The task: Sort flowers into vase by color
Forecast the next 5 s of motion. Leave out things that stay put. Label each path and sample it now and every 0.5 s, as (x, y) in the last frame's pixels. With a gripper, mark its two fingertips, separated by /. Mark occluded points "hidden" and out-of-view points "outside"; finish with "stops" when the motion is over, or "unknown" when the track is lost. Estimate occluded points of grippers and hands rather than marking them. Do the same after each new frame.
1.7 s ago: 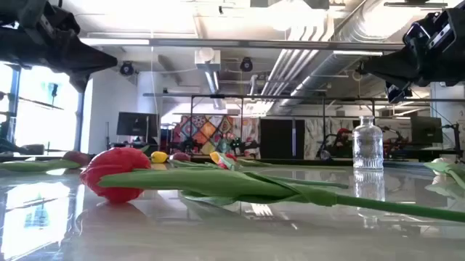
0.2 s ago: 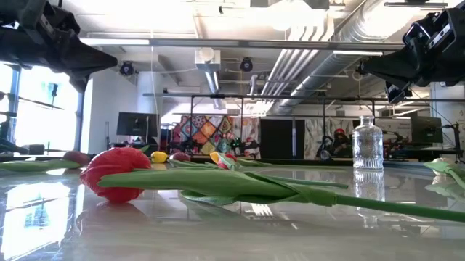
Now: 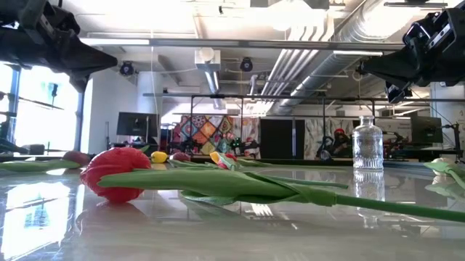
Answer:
yellow tulip: (145, 157) (145, 157) (145, 157) (145, 157) (145, 157) (145, 157) (145, 157) (145, 157) (147, 157) (153, 149) (168, 118)
robot's left gripper: (119, 64)/(119, 64) (119, 64)/(119, 64) (119, 60)/(119, 60) (126, 55)/(126, 54) (136, 82)/(139, 77) (134, 115)/(141, 114) (125, 146)/(133, 147) (125, 162)/(132, 163) (129, 163)/(131, 164) (137, 160)/(137, 160) (172, 116)/(172, 116)
robot's right gripper: (363, 67)/(363, 67) (363, 67)/(363, 67) (363, 67)/(363, 67) (360, 69)/(360, 69) (363, 61)/(363, 61) (361, 62)/(361, 62) (363, 66)/(363, 66) (360, 80)/(360, 80) (357, 89)/(357, 89) (357, 89)/(357, 89) (355, 69)/(355, 69)

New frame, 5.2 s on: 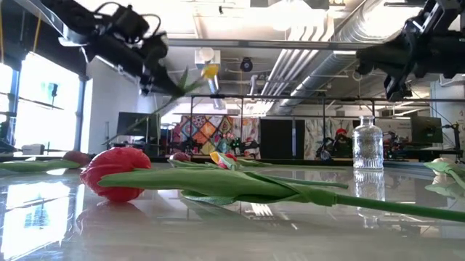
yellow tulip: (177, 97) (190, 54) (192, 38) (193, 9) (185, 7) (183, 6) (199, 6) (211, 6) (215, 6) (216, 5) (224, 4)
robot's left gripper: (185, 93)/(185, 93) (205, 41)/(205, 41) (207, 18)/(207, 18) outside outside outside outside outside outside outside outside
robot's right gripper: (356, 54)/(356, 54) (363, 18)/(363, 18) (347, 45)/(347, 45) (322, 41)/(322, 41) (314, 2)/(314, 2) outside outside outside outside outside outside

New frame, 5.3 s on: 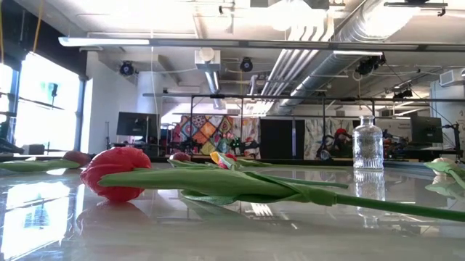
yellow tulip: (233, 3) (257, 3) (302, 4) (347, 4) (387, 5) (417, 6) (420, 10) (420, 18) (410, 27) (391, 34) (378, 46)
robot's right gripper: outside outside outside outside outside outside outside outside (405, 11)/(405, 11) (388, 13)/(388, 13) (373, 25)/(373, 25)

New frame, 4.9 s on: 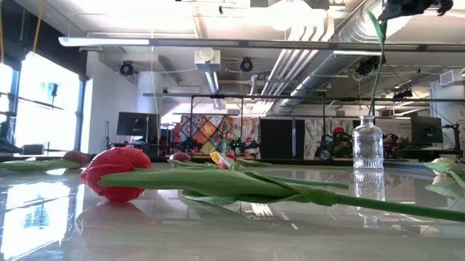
yellow tulip: (381, 42) (367, 63) (362, 84) (366, 94) (375, 100) (376, 103) (376, 105) (377, 105) (380, 101) (382, 92) (382, 91)
clear glass vase: (368, 145) (368, 145) (368, 145) (375, 145) (398, 144) (401, 144) (403, 144) stops
robot's right gripper: (378, 21)/(378, 21) (359, 42)/(359, 42) (355, 72)/(355, 72) (358, 81)/(358, 81) (358, 86)/(358, 86) (356, 88)/(356, 88) (356, 94)/(356, 94) (356, 94)/(356, 94) (356, 87)/(361, 87) (363, 70)/(373, 72) (373, 31)/(381, 37)

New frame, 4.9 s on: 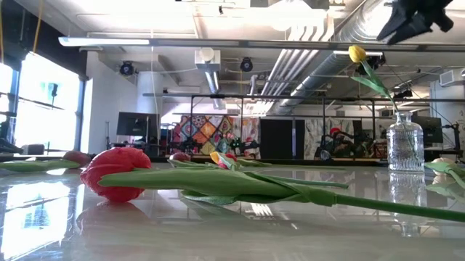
robot's right gripper: (376, 40)/(385, 45) (342, 2)/(345, 12) outside outside outside/(270, 8) outside outside/(264, 1) outside/(269, 14) outside/(269, 10) outside outside

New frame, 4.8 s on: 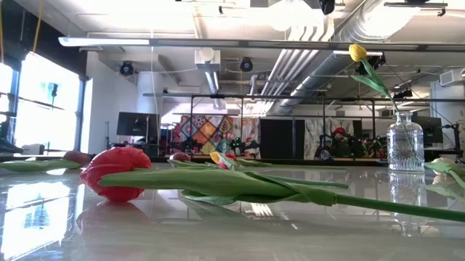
robot's left gripper: outside outside outside (239, 13)/outside (257, 82)/(264, 74) (267, 119)/(274, 115) (264, 148)/(266, 150) (242, 154)/(242, 156) (228, 156)/(228, 157) (233, 158)/(231, 159) (227, 159)/(226, 159)
robot's right gripper: outside outside/(281, 7) (291, 3)/(296, 19) (315, 2)/(319, 18) (332, 12)/(336, 27) (337, 16)/(341, 31) (344, 24)/(349, 38) (344, 23)/(349, 37) (344, 23)/(349, 37) (344, 22)/(350, 37) (345, 19)/(351, 35)

